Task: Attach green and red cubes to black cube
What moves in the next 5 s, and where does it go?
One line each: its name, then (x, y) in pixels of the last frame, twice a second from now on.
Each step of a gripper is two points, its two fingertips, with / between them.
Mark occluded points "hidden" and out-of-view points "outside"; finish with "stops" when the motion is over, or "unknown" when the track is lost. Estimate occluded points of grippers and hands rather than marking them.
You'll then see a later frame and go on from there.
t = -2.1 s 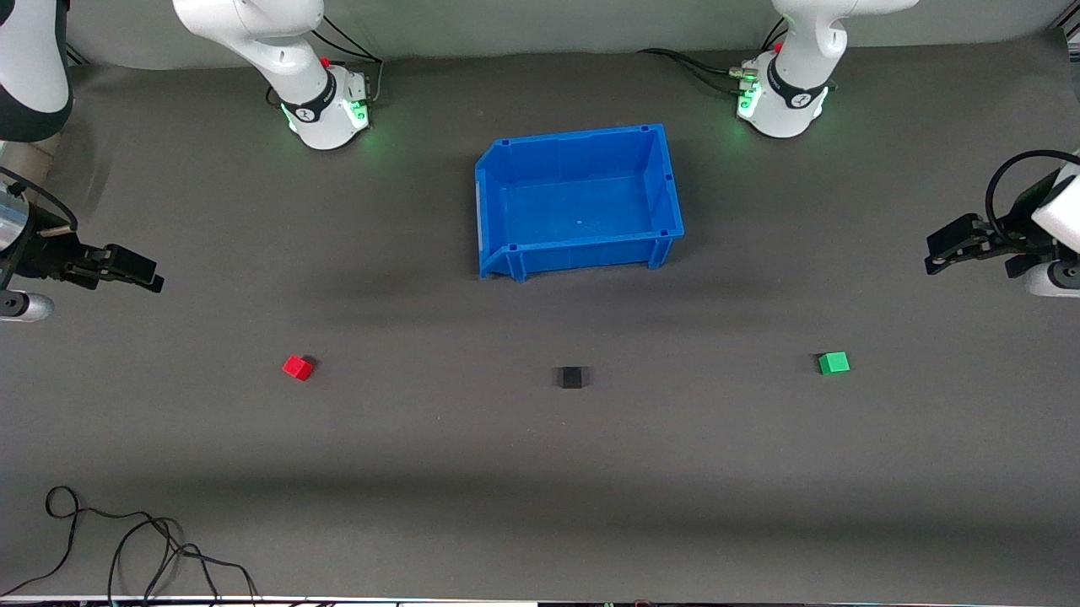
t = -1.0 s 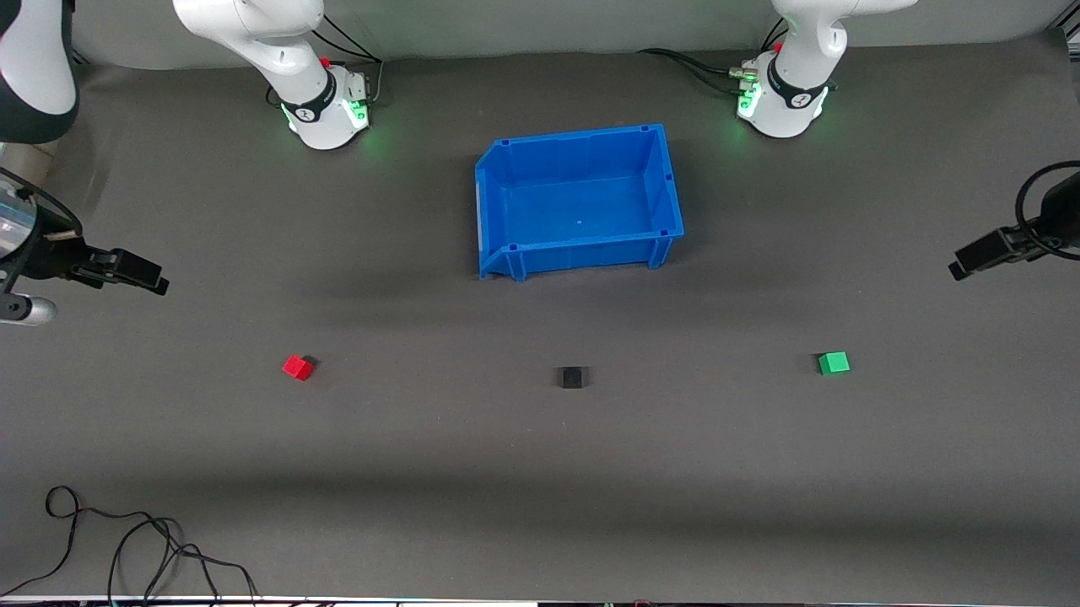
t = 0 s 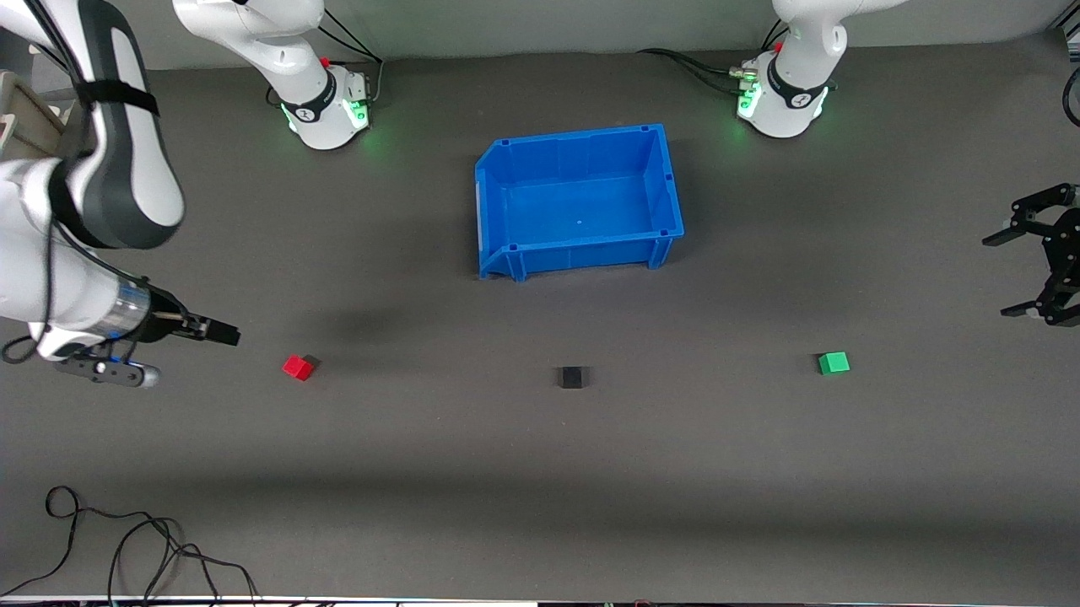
red cube: (299, 368) (299, 368) (299, 368) (299, 368) (299, 368) (299, 368) (299, 368) (304, 377) (327, 393) (381, 404) (445, 399)
green cube: (834, 363) (834, 363) (834, 363) (834, 363) (834, 363) (834, 363) (834, 363) (831, 359) (837, 374) (786, 370) (712, 377)
robot's left gripper: (1004, 312)/(986, 248) (970, 341)/(952, 282) (909, 358)/(897, 307) (885, 369)/(868, 323) (868, 368)/(850, 326) (853, 374)/(835, 333) (846, 377)/(829, 336) (839, 370)/(831, 352) (845, 386)/(837, 368) (787, 385)/(784, 366) (710, 388)/(709, 368)
robot's right gripper: (189, 330)/(237, 340) (236, 355)/(279, 367) (260, 366)/(299, 377) (271, 367)/(308, 379) (280, 367)/(308, 378) (285, 368)/(310, 378) (290, 371)/(306, 377) (295, 379)/(308, 389) (325, 389)/(332, 406) (383, 399)/(385, 419) (443, 398)/(443, 419)

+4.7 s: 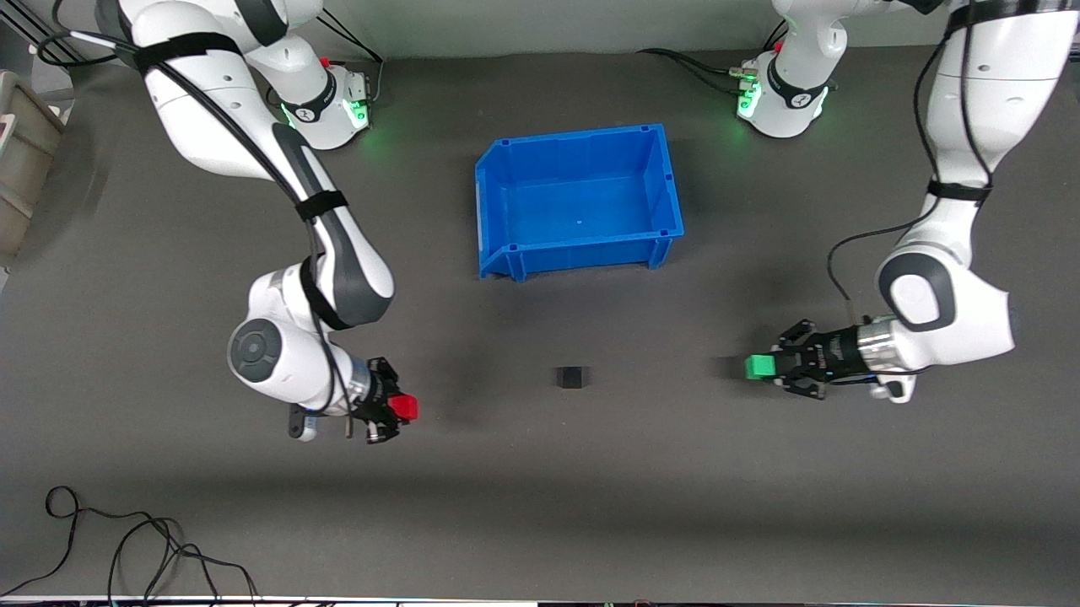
red cube: (403, 406) (472, 394) (511, 386) (547, 378) (550, 376) (552, 380) stops
green cube: (761, 366) (681, 384) (646, 380) (612, 376) (598, 375) (591, 373) stops
robot's left gripper: (765, 380)/(763, 360) (684, 396)/(683, 377) (638, 391)/(639, 372) (615, 389)/(617, 370) (601, 388)/(602, 370) (594, 387)/(596, 368) (590, 387)/(592, 368) (590, 392)/(592, 366) (592, 402)/(594, 362) (645, 410)/(653, 364) (762, 372)/(785, 329)
robot's right gripper: (404, 401)/(404, 421) (471, 387)/(473, 407) (520, 378)/(521, 397) (541, 372)/(543, 390) (545, 372)/(547, 390) (548, 376)/(550, 394) (546, 366)/(549, 408) (549, 380)/(551, 398) (548, 381)/(550, 399) (544, 375)/(548, 409) (513, 371)/(522, 418)

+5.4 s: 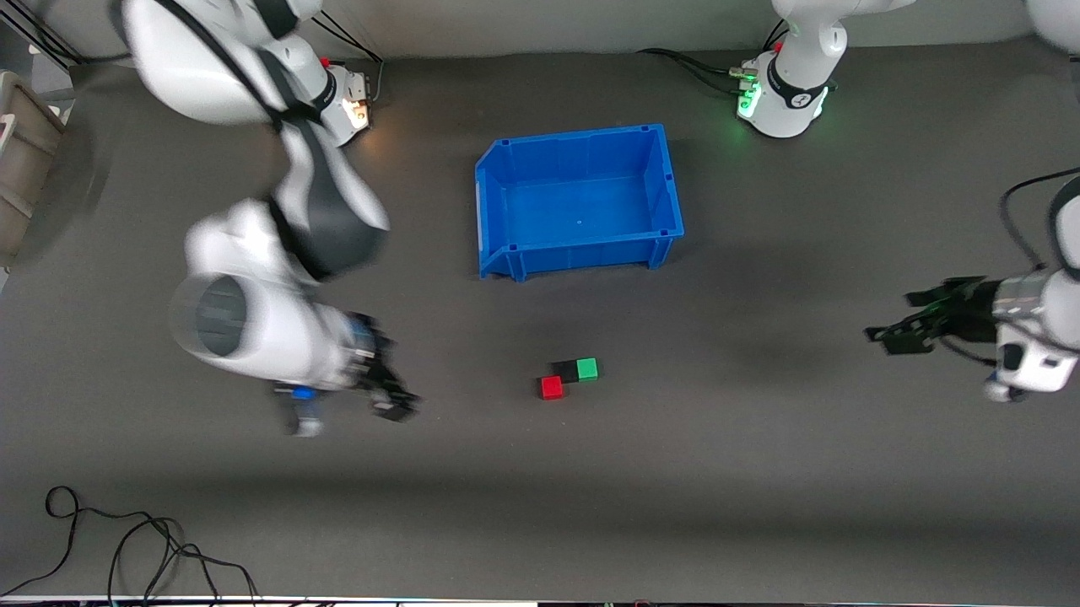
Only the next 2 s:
robot's left gripper: (865, 335)/(902, 302) (931, 286)/(991, 280) (943, 273)/(1010, 273) (916, 273)/(986, 271) (920, 268)/(991, 267)
robot's right gripper: (395, 349)/(417, 400) (172, 284)/(218, 318) (84, 293)/(140, 311) (116, 284)/(175, 293) (115, 281)/(174, 289)

